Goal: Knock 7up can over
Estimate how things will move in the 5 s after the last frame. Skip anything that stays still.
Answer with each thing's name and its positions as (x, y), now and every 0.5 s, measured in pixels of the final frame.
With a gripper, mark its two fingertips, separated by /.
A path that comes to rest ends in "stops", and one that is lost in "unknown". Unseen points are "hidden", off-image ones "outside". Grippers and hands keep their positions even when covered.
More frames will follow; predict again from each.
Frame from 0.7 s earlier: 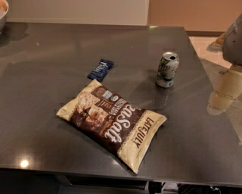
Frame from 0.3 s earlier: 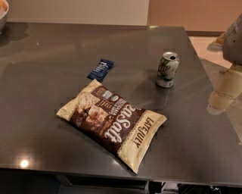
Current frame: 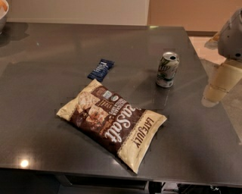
silver and green 7up can: (168, 70) (168, 70) (168, 70) (167, 70) (167, 70) (167, 68) (167, 66) (168, 65) (171, 66) (171, 70) (171, 72)
robot gripper: (207, 104)/(206, 45) (197, 94)/(202, 43) (187, 86)/(197, 42) (179, 82)/(190, 44) (171, 80)/(183, 46) (169, 77)/(176, 51) (166, 74)/(170, 56) (166, 72)/(167, 60) (171, 75)/(171, 62) (173, 78)/(172, 65) (173, 80)/(172, 66)

